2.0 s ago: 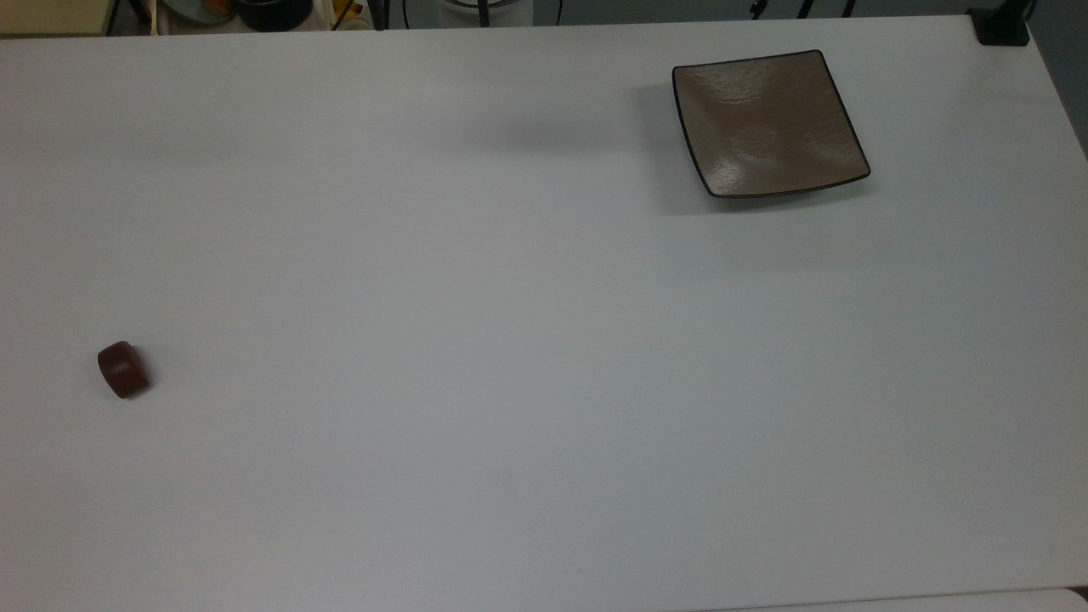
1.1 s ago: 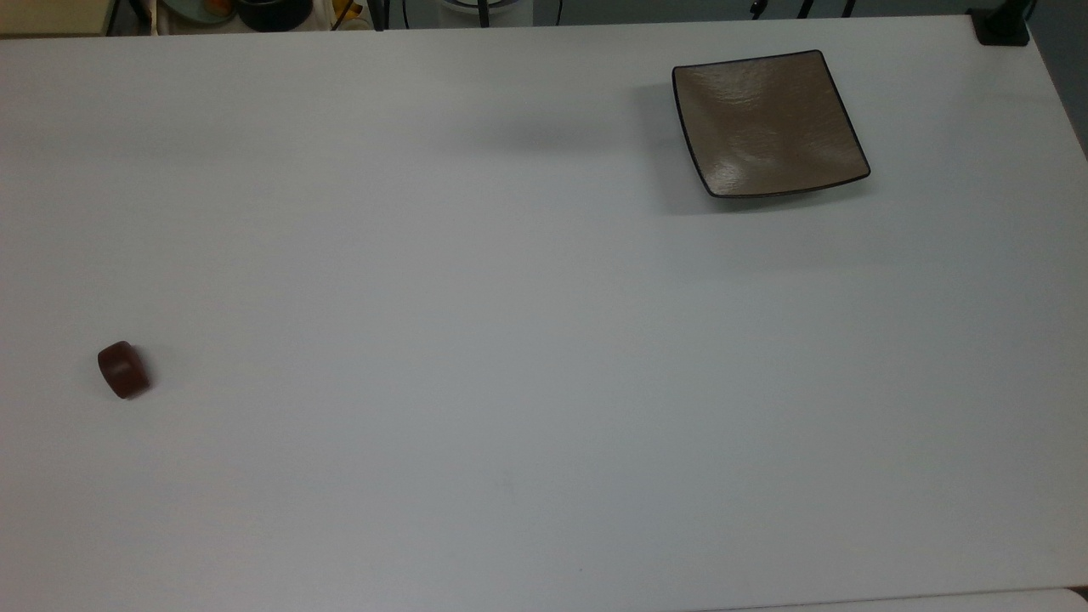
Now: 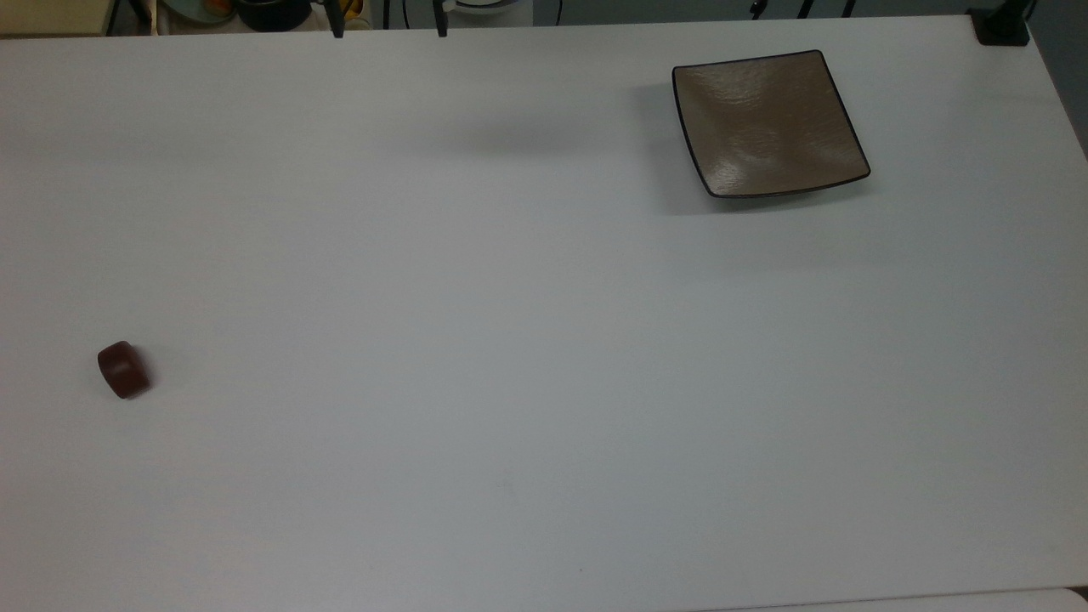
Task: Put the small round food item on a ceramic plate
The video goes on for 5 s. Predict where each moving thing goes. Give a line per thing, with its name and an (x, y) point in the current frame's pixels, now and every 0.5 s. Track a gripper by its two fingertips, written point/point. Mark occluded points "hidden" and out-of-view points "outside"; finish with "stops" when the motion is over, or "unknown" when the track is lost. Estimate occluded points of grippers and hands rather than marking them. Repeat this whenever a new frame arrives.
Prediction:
gripper: (344, 32)/(439, 31) (259, 72)/(355, 73) (142, 150)/(237, 160) (57, 218)/(157, 225) (50, 290)/(146, 287) (66, 336)/(157, 329) (69, 357)/(158, 351) (68, 361)/(156, 356) (69, 361)/(156, 356) (71, 362)/(158, 357) (77, 372)/(150, 369)

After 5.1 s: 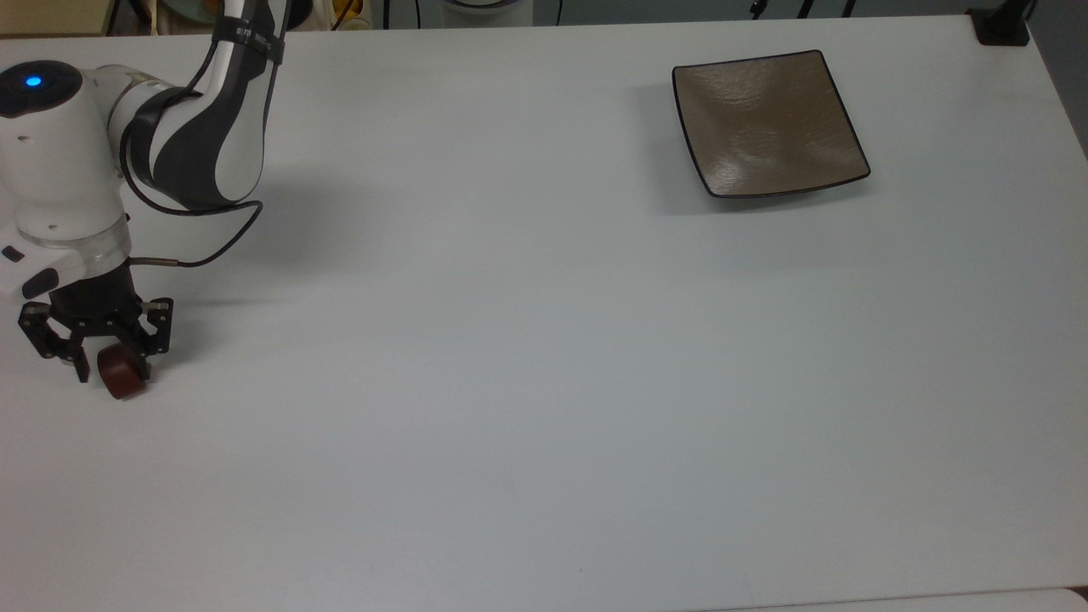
small round brown food item: (122, 371) (114, 372) (121, 311) (254, 150) (485, 28) (691, 13) (764, 59) (777, 121) (774, 135) stops
gripper: (82, 374)/(147, 371) (100, 378)/(132, 377) (87, 339)/(123, 337) (234, 143)/(272, 135) (465, 31)/(500, 22) (677, 4)/outside (761, 65)/(789, 62) (761, 124)/(786, 121) (759, 137)/(787, 135) (734, 118)/(804, 121) outside/(705, 16)

